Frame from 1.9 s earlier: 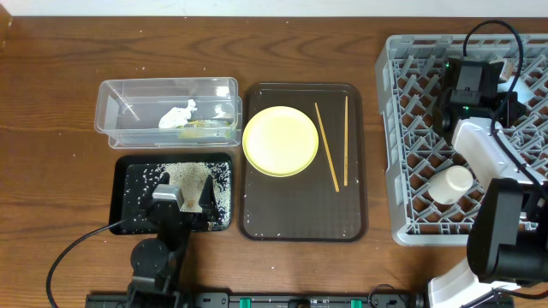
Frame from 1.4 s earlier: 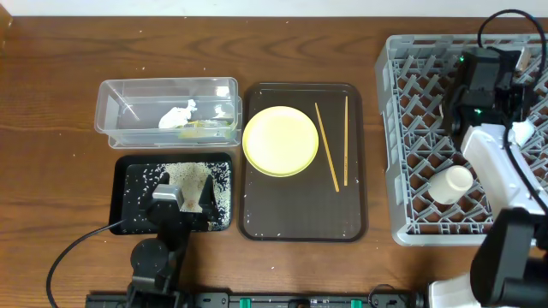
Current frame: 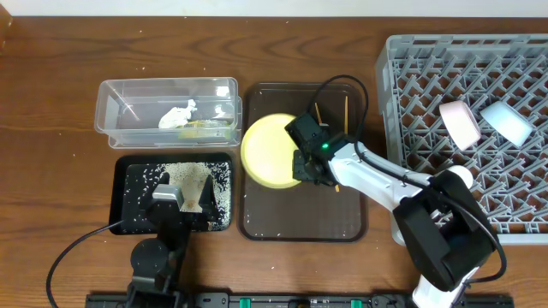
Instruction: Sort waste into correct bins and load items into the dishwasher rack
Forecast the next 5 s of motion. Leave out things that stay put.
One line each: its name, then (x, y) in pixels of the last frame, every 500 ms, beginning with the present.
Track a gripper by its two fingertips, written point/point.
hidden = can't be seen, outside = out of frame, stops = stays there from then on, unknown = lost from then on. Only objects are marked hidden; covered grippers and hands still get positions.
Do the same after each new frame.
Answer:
yellow plate: (276, 151) (355, 92) (437, 51) (499, 47) (464, 69) (448, 70) (438, 71) stops
wooden chopstick: (327, 147) (327, 147) (327, 147) (327, 147) (327, 147) (327, 147) (327, 147) (336, 140) (359, 124) (382, 107) hidden
robot's right gripper: (307, 169)/(311, 170) (356, 117)/(356, 117) (515, 67)/(515, 67) (515, 63)/(515, 63) (470, 56)/(495, 57) (326, 124)/(349, 116) (319, 160)/(320, 160) (317, 153)/(331, 150) (329, 161)/(329, 161) (368, 125)/(368, 125) (417, 126)/(417, 126)

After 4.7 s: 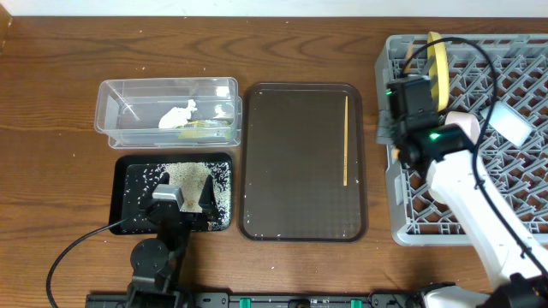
wooden chopstick: (346, 140) (346, 140) (347, 137) (353, 119) (360, 101) (416, 87) hidden hidden hidden hidden hidden
robot's right gripper: (401, 120)/(401, 120) (403, 127)/(411, 127) (342, 139)/(359, 135) (342, 157)/(346, 157) (365, 119)/(365, 119) (410, 118)/(410, 118) (368, 119)/(388, 115) (318, 161)/(358, 136) (352, 144)/(401, 122) (379, 176)/(426, 164) (387, 179)/(432, 172)

